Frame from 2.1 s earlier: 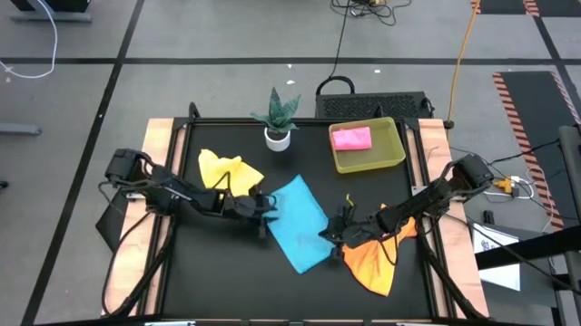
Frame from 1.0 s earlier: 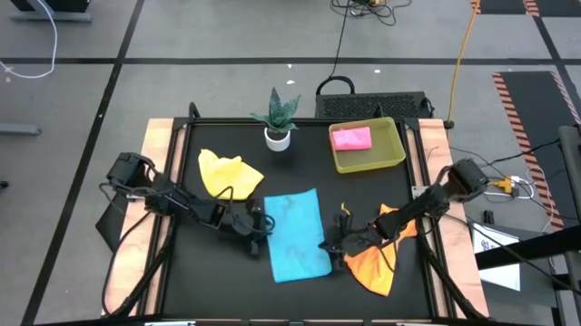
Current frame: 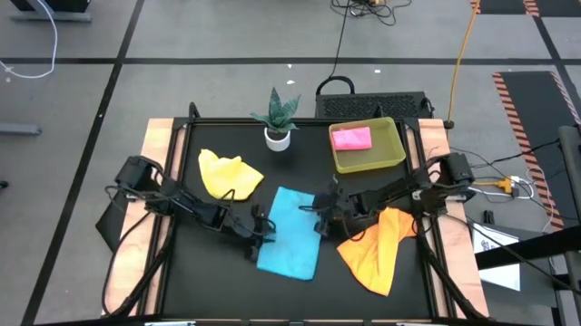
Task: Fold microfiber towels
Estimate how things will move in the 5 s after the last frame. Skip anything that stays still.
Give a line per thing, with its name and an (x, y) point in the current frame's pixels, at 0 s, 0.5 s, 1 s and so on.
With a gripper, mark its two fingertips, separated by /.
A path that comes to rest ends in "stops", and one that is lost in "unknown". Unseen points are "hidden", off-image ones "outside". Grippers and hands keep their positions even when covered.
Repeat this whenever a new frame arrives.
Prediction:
left gripper: (276, 232)/(275, 242) (275, 221)/(275, 232) (273, 210)/(275, 222) (269, 209)/(272, 225) (251, 241)/(257, 273) (250, 241)/(256, 272) (258, 241)/(261, 254) (262, 239)/(262, 242) (261, 238)/(261, 241) (256, 231)/(256, 234) (251, 200)/(253, 203)
right gripper: (312, 201)/(313, 220) (314, 211)/(315, 230) (316, 221)/(318, 240) (316, 229)/(321, 249) (315, 229)/(328, 253) (317, 234)/(331, 250) (324, 246)/(332, 258) (330, 253)/(331, 264) (330, 258)/(331, 264) (328, 248)/(329, 251) (326, 206)/(327, 208)

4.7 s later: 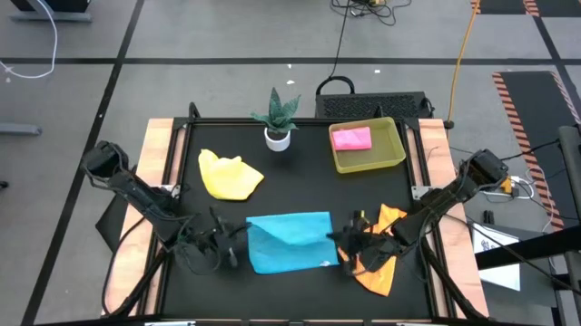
blue microfiber towel: (291, 242) (290, 230) (291, 240) (291, 241) (292, 242) (292, 243) (293, 244) (290, 248) (291, 242) (287, 247) (281, 246)
left gripper: (251, 223)/(252, 225) (251, 186)/(253, 188) (258, 235)/(258, 237) (256, 254)/(256, 257) (258, 259)/(258, 262) (260, 258)/(259, 265) (262, 256)/(260, 268) (253, 237)/(250, 259) (253, 233)/(249, 256) (255, 218)/(253, 226) (246, 216)/(245, 223)
right gripper: (326, 235)/(327, 237) (326, 187)/(327, 189) (327, 243)/(328, 245) (332, 251)/(332, 254) (332, 253)/(333, 256) (332, 253)/(332, 262) (331, 253)/(330, 268) (327, 246)/(326, 274) (317, 230)/(320, 247) (311, 252)/(312, 257) (307, 246)/(309, 248)

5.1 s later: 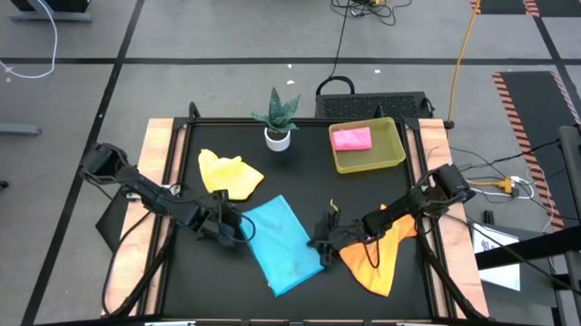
blue microfiber towel: (280, 245) (280, 245) (280, 245) (287, 237) (289, 235) (289, 235) (289, 235) (289, 235) (287, 234) (284, 236) (285, 244)
left gripper: (244, 216)/(243, 224) (251, 225)/(250, 229) (252, 228)/(251, 231) (255, 229)/(254, 234) (261, 213)/(261, 220) (264, 201)/(263, 205) (264, 200)/(263, 206) (264, 198)/(263, 202) (264, 195)/(263, 199) (262, 209)/(262, 211) (258, 238)/(258, 241)
right gripper: (307, 243)/(309, 245) (296, 228)/(297, 230) (285, 203)/(285, 209) (301, 202)/(300, 217) (312, 210)/(308, 232) (310, 209)/(308, 229) (307, 199)/(307, 213) (305, 179)/(302, 193) (302, 194)/(302, 196) (305, 219)/(306, 222) (306, 246)/(307, 249)

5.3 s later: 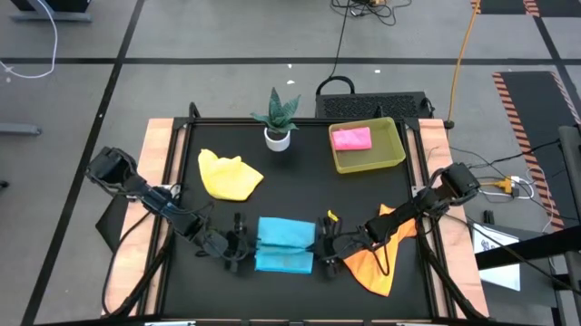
left gripper: (257, 248)/(257, 251) (268, 237)/(261, 252) (269, 240)/(265, 249) (269, 245)/(268, 248) (269, 247)/(269, 250) (271, 246)/(270, 248) (273, 245)/(272, 249) (273, 246)/(272, 249) (273, 248)/(272, 251) (271, 255)/(268, 261) (269, 248)/(265, 258)

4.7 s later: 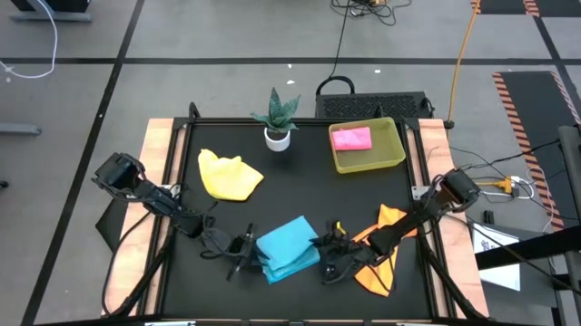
left gripper: (270, 258)/(266, 265) (268, 242)/(265, 254) (263, 244)/(260, 254) (265, 235)/(262, 241) (269, 223)/(267, 229) (270, 226)/(268, 234) (270, 234)/(268, 244) (281, 238)/(278, 253) (300, 242)/(292, 262) (306, 230)/(303, 252) (300, 245)/(299, 254)
right gripper: (310, 239)/(311, 244) (310, 243)/(313, 248) (313, 246)/(316, 251) (313, 246)/(315, 251) (311, 254)/(313, 259) (311, 265)/(314, 268) (311, 266)/(315, 270) (308, 258)/(312, 263) (304, 245)/(308, 251) (306, 244)/(310, 251) (310, 249)/(314, 254)

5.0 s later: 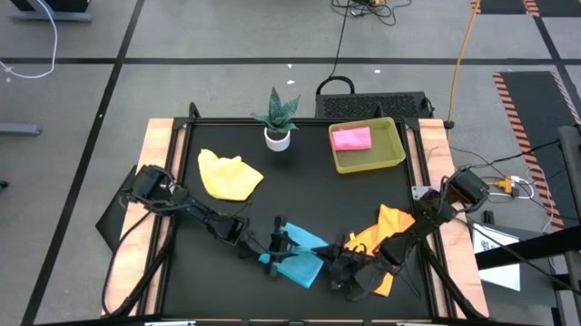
blue microfiber towel: (293, 254) (291, 254) (288, 254) (286, 254) (289, 238) (291, 232) (292, 233) (290, 232) (288, 247) (290, 272) (289, 258)
left gripper: (300, 245)/(299, 254) (288, 241)/(287, 248) (276, 236)/(274, 241) (263, 231)/(262, 235) (272, 209)/(271, 213) (276, 208)/(274, 212) (276, 213)/(274, 217) (271, 213)/(269, 217) (261, 234)/(259, 237) (256, 254)/(256, 257) (258, 230)/(257, 233)
right gripper: (310, 249)/(314, 254) (310, 244)/(313, 248) (309, 239)/(311, 243) (308, 234)/(310, 237) (312, 214)/(314, 217) (314, 219)/(315, 222) (314, 228)/(315, 231) (314, 225)/(316, 229) (318, 235)/(320, 238) (320, 244)/(321, 247) (315, 228)/(316, 231)

